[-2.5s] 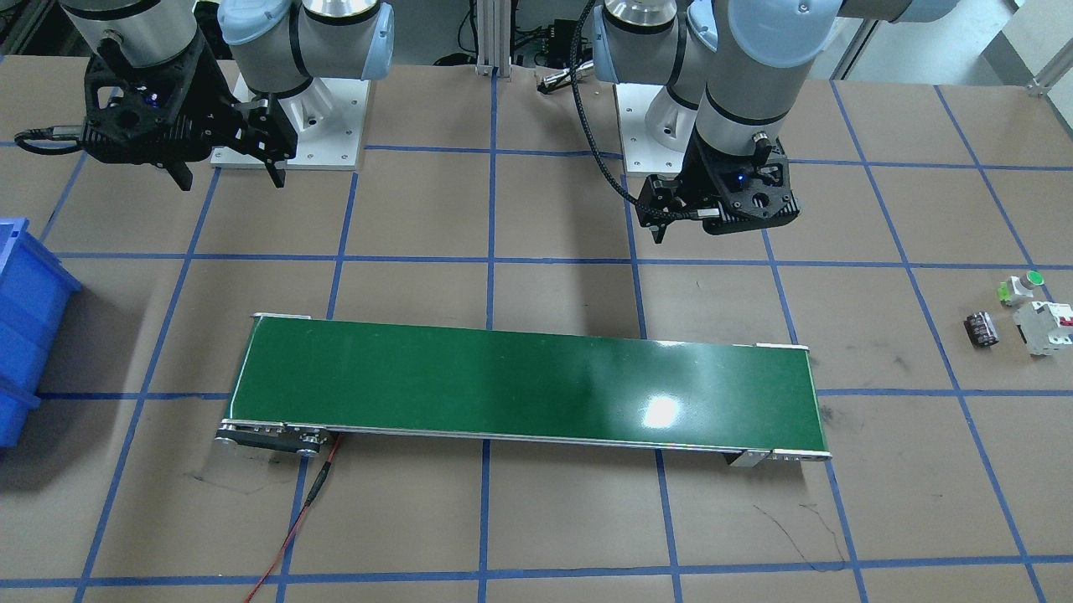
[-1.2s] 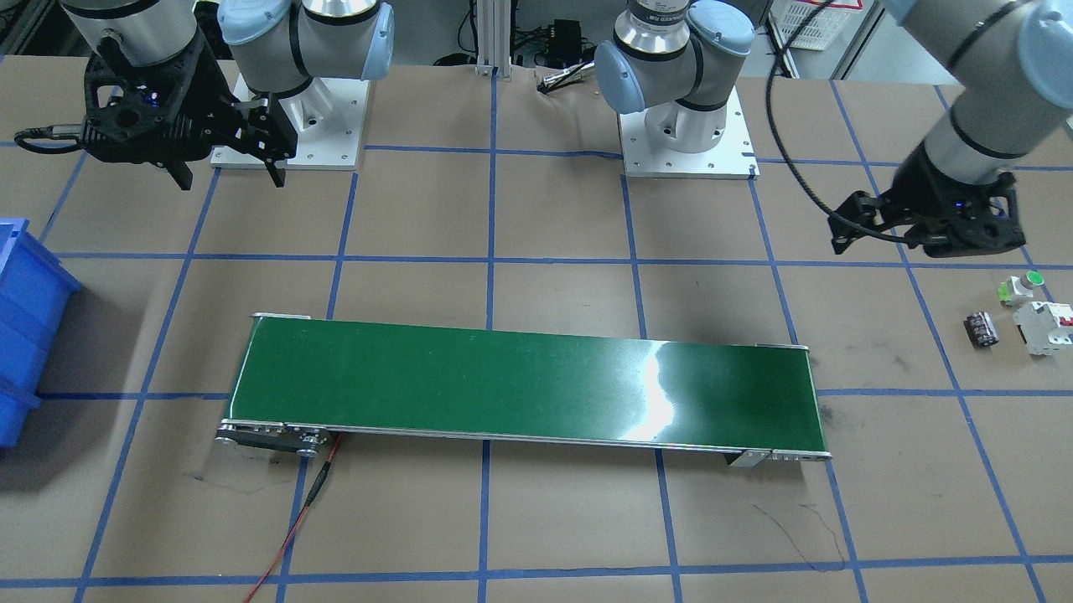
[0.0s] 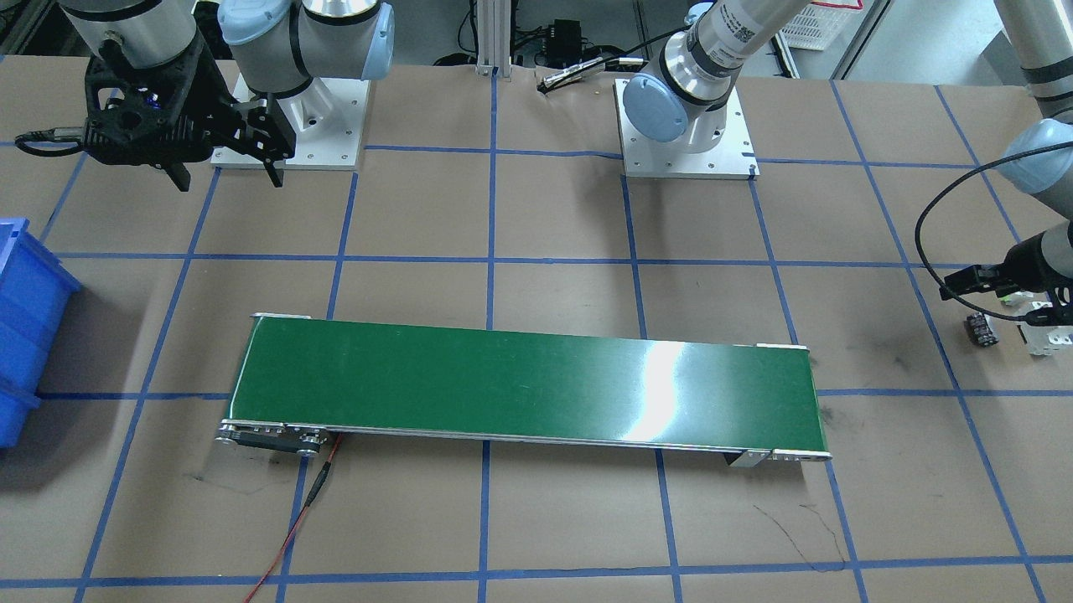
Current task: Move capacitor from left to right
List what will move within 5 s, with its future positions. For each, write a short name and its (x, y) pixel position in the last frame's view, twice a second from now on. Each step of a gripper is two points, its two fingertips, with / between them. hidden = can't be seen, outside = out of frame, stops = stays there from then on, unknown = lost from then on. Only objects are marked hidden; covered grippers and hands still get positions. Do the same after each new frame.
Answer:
black cylindrical capacitor: (981, 330) (981, 330) (981, 330) (981, 330) (981, 330) (981, 330) (981, 330) (980, 327) (977, 316) (912, 340) (846, 374)
robot's left gripper: (994, 293)/(943, 295) (994, 302)/(944, 305) (983, 309)/(946, 312) (990, 312)/(955, 314) (1000, 314)/(964, 316) (1004, 322)/(969, 324) (1000, 327)/(970, 330) (991, 326)/(973, 328) (988, 310)/(967, 310) (923, 335)/(897, 331) (840, 363)/(815, 357)

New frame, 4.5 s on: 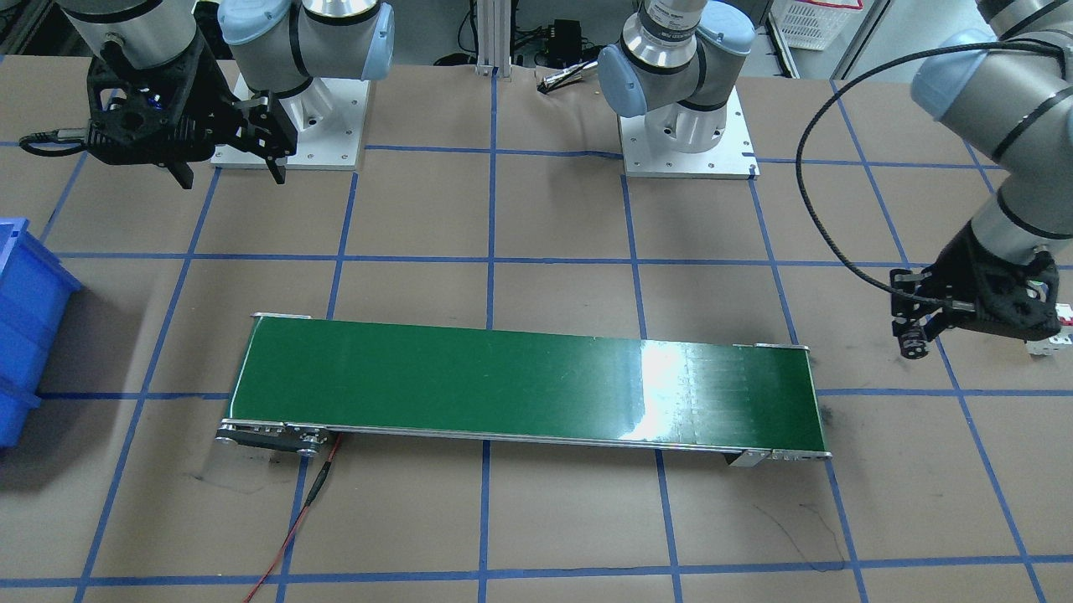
black cylindrical capacitor: (912, 340) (846, 374) (808, 394) (792, 398) (761, 393) (735, 391) (709, 390) (681, 389) (653, 387) (624, 386) (595, 385)
robot's left gripper: (923, 335)/(897, 331) (840, 363)/(815, 357) (817, 399)/(794, 392) (807, 393)/(785, 388) (825, 364)/(765, 355) (828, 314)/(765, 307) (832, 279)/(767, 272) (843, 274)/(776, 268) (862, 268)/(793, 265) (867, 263)/(797, 262) (869, 261)/(799, 259)
robot's right gripper: (280, 181)/(196, 185) (280, 181)/(195, 185) (280, 181)/(195, 185) (280, 181)/(195, 185) (280, 184)/(195, 188) (297, 252)/(220, 257) (314, 332)/(244, 337) (321, 342)/(253, 346) (343, 345)/(278, 348) (346, 351)/(283, 351) (346, 354)/(283, 352)

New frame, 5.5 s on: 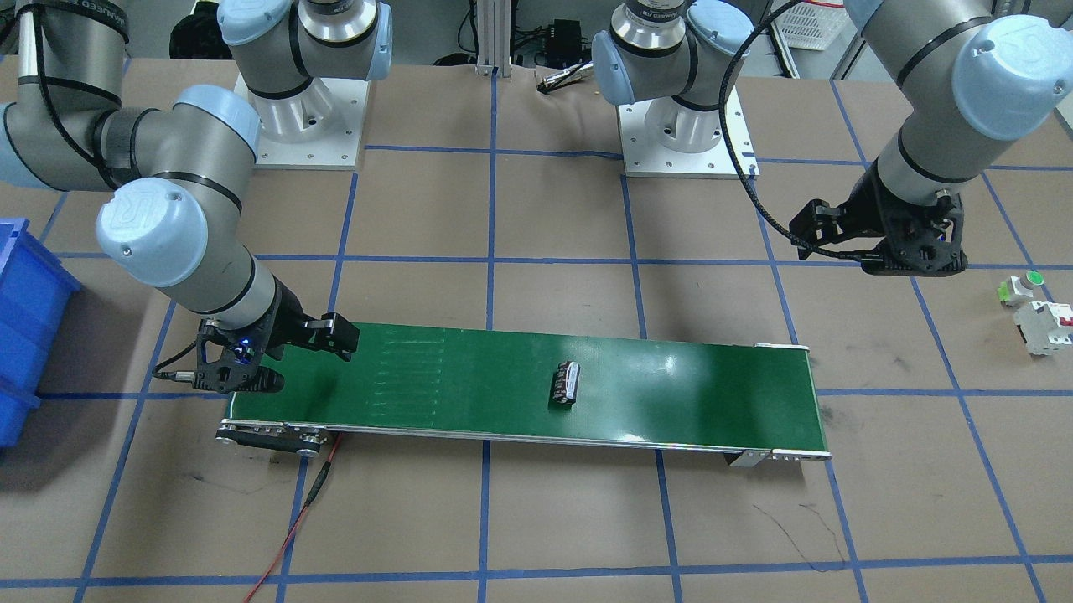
black cylindrical capacitor: (565, 384) (537, 381) (509, 379) (480, 377) (450, 375) (419, 374) (389, 373) (359, 372) (329, 371) (283, 368) (195, 359)
robot's left gripper: (874, 255)/(802, 254) (875, 252)/(803, 251) (874, 247)/(803, 245) (873, 244)/(801, 242) (872, 243)/(801, 242) (872, 243)/(801, 242) (874, 243)/(803, 242) (872, 239)/(801, 238) (869, 236)/(799, 234) (865, 229)/(796, 228) (875, 220)/(804, 225)
robot's right gripper: (348, 353)/(285, 352) (348, 353)/(286, 352) (349, 354)/(286, 352) (349, 354)/(286, 353) (350, 354)/(287, 353) (350, 354)/(287, 353) (351, 355)/(288, 353) (351, 357)/(288, 355) (348, 362)/(289, 360) (317, 364)/(282, 363) (247, 361)/(221, 362)

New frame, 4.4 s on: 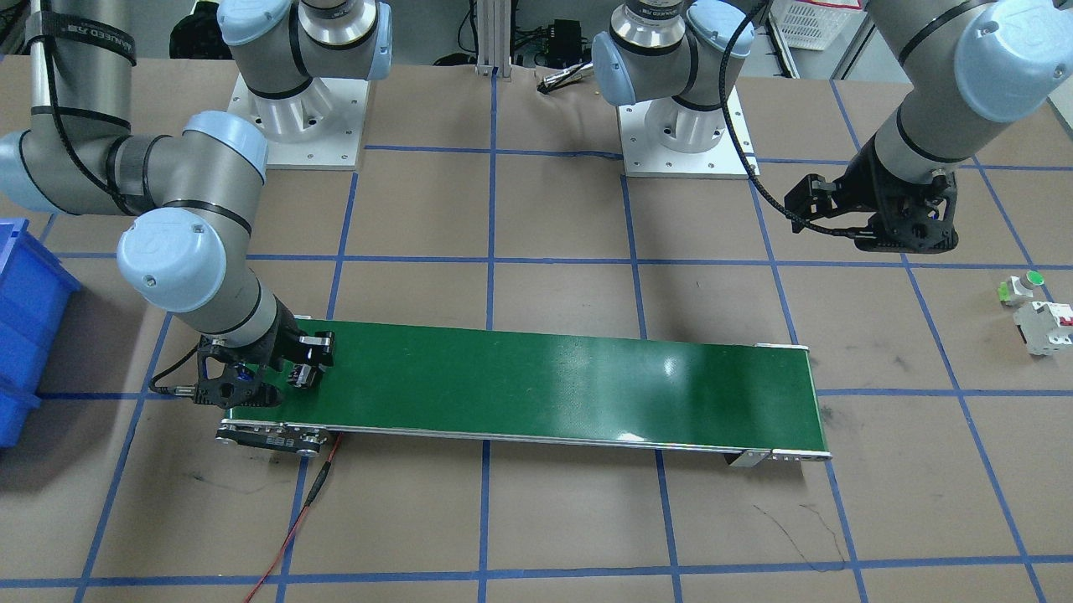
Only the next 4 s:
black cylindrical capacitor: (305, 370) (217, 361) (173, 357) hidden hidden hidden hidden hidden hidden
robot's left gripper: (866, 229)/(796, 227) (870, 224)/(800, 228) (883, 204)/(811, 211) (874, 203)/(803, 213) (872, 196)/(802, 206) (870, 197)/(800, 207) (869, 192)/(799, 202) (870, 194)/(800, 203) (861, 201)/(792, 210)
robot's right gripper: (329, 364)/(280, 362) (280, 364)/(256, 364) (62, 327)/(31, 329) outside outside outside outside (198, 238)/(103, 250) (283, 220)/(192, 229)

